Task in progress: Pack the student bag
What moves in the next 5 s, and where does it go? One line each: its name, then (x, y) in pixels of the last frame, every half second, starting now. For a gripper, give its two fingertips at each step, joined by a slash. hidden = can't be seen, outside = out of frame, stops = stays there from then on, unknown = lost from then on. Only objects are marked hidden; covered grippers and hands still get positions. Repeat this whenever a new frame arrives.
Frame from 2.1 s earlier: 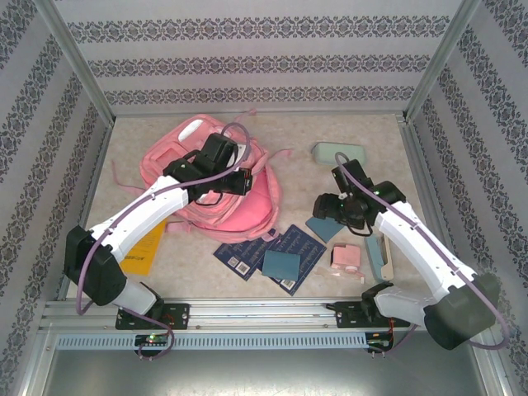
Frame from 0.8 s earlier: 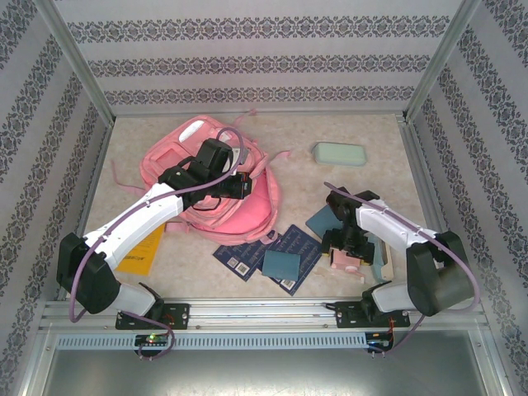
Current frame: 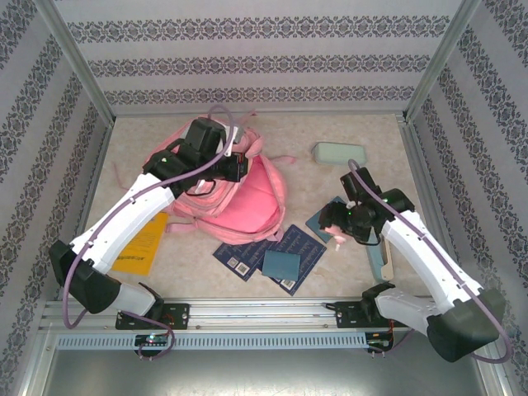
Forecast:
pink pencil sharpener: (335, 230) (277, 185) (256, 171) hidden hidden hidden hidden hidden hidden hidden hidden
robot's left gripper: (246, 165)/(246, 165) (234, 149)/(234, 149) (236, 145)/(237, 145) (244, 136)/(244, 136) (237, 127)/(237, 127) (234, 133)/(234, 133) (238, 148)/(238, 148) (262, 175)/(263, 175) stops
robot's right gripper: (326, 223)/(349, 232) (263, 177)/(283, 187) (246, 156)/(261, 172) (219, 161)/(230, 179) (201, 159)/(217, 179) (221, 165)/(242, 175) (265, 180)/(286, 183) (332, 193)/(361, 203) (362, 223)/(388, 241) (363, 235)/(388, 249) (362, 235)/(379, 246)

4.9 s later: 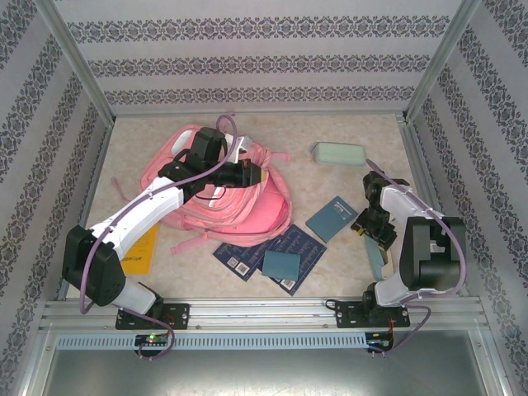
pink backpack: (216, 186) (216, 186) (217, 186) (217, 186) (217, 186) (223, 188) (233, 191) (234, 193) (234, 190) (223, 183) (224, 186)
blue and cream stapler: (380, 257) (366, 251) (359, 245) (356, 243) (357, 242) (353, 224) (311, 193) (269, 191) hidden hidden hidden
robot's left gripper: (264, 176)/(265, 176) (264, 176)/(264, 176) (264, 176)/(264, 175) (264, 176)/(264, 176) (264, 176)/(264, 176) (264, 175)/(264, 175) (263, 158)/(263, 158) (256, 157)/(256, 157) (260, 155)/(260, 155) (254, 146)/(254, 146) (255, 144)/(255, 144)
robot's right gripper: (362, 235)/(380, 247) (354, 227)/(368, 241) (347, 218)/(373, 231) (363, 240)/(377, 250) (363, 242)/(369, 247) (369, 235)/(372, 238) (318, 195)/(321, 196) (271, 193)/(274, 194) (248, 179)/(250, 180) (229, 149)/(239, 160) (239, 159)/(253, 168)

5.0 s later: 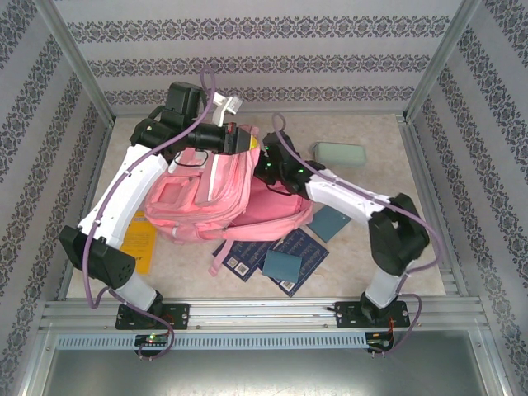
pink backpack: (224, 186) (228, 195) stops
pale green case: (339, 154) hidden hidden (338, 155) (331, 159) (327, 163) (326, 163) (326, 163) (324, 164) stops
robot's left gripper: (255, 144)/(255, 144) (266, 164)/(266, 164) (275, 176)/(275, 176) (275, 175)/(275, 175) (273, 172)/(273, 172) (272, 169)/(272, 169) stops
robot's right gripper: (240, 159)/(253, 168) (296, 138)/(309, 146) (331, 112)/(346, 122) (338, 129)/(357, 143) (328, 143)/(350, 155) (319, 151)/(342, 160) (335, 137)/(363, 141) (345, 176)/(375, 179) (326, 159)/(351, 164) (318, 160)/(341, 166) (309, 175)/(334, 178)

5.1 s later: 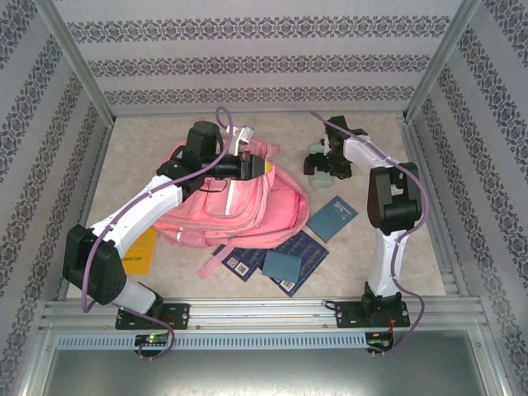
pink backpack: (230, 196) (231, 196) (232, 196) (233, 196) (226, 192) (224, 189) (227, 188) (226, 189) (221, 184) (216, 178) (215, 177)
pale green case: (320, 165) (325, 162) (330, 160) (318, 165) (277, 194) (249, 203) (231, 198) (223, 200) hidden hidden hidden
robot's left gripper: (270, 167)/(271, 167) (271, 168)/(271, 168) (273, 167)/(273, 167) (277, 166)/(278, 166) (249, 150)/(249, 150) (276, 149)/(277, 149) (262, 152)/(262, 152) (240, 150)/(240, 150) (238, 140)/(239, 140) (258, 168)/(259, 168) (258, 174)/(258, 174)
robot's right gripper: (311, 173)/(336, 176) (309, 173)/(334, 175) (314, 175)/(332, 177) (310, 163)/(329, 168) (265, 222)/(283, 219) (238, 217)/(255, 217) (221, 197)/(245, 203) (225, 184)/(249, 186) (268, 195)/(289, 192) (282, 248)/(301, 242) (274, 269)/(295, 249)

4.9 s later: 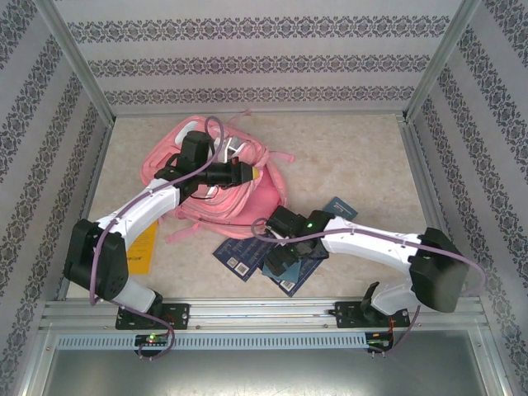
pink backpack: (215, 177) (215, 177) (215, 177) (217, 178) (229, 184) (229, 185) (228, 184) (227, 182) (223, 178) (219, 174) (215, 169)
teal wallet: (282, 266) (282, 266) (286, 265) (293, 238) (275, 196) (270, 203) (249, 184) hidden hidden hidden hidden
robot's left gripper: (258, 175)/(258, 175) (258, 174)/(258, 174) (258, 174)/(258, 174) (258, 166)/(258, 166) (256, 153)/(256, 153) (249, 149)/(249, 149) (247, 146)/(247, 146) (243, 139)/(243, 139) (245, 145)/(245, 145) (254, 156)/(254, 156) (252, 142)/(259, 140)
robot's right gripper: (275, 266)/(298, 248) (273, 276)/(292, 254) (279, 268)/(290, 257) (287, 239)/(300, 236) (271, 194)/(282, 197) (266, 200)/(278, 205) (245, 180)/(258, 186) (221, 167)/(243, 180) (244, 191)/(265, 192) (269, 193)/(293, 190) (277, 200)/(302, 196)

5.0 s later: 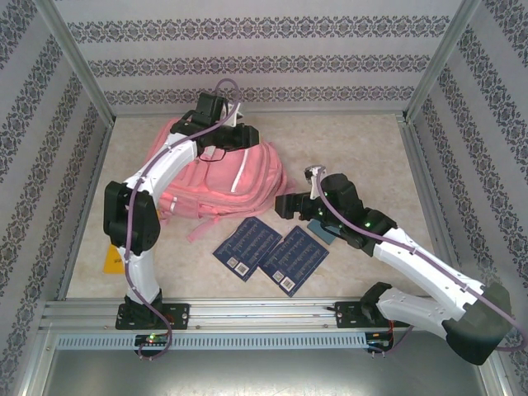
robot's left gripper: (252, 142)/(259, 140) (239, 161)/(250, 160) (213, 211)/(227, 208) (225, 226)/(238, 223) (247, 233)/(260, 235) (272, 249)/(282, 253) (274, 253)/(282, 256) (272, 250)/(279, 252) stops
robot's right gripper: (277, 199)/(302, 196) (283, 212)/(307, 209) (274, 236)/(296, 232) (275, 245)/(296, 245) (304, 255)/(323, 259) (314, 256)/(328, 266) (313, 255)/(327, 266) (311, 255)/(326, 265) (300, 249)/(310, 257) (304, 257)/(314, 264) (306, 262)/(316, 269)

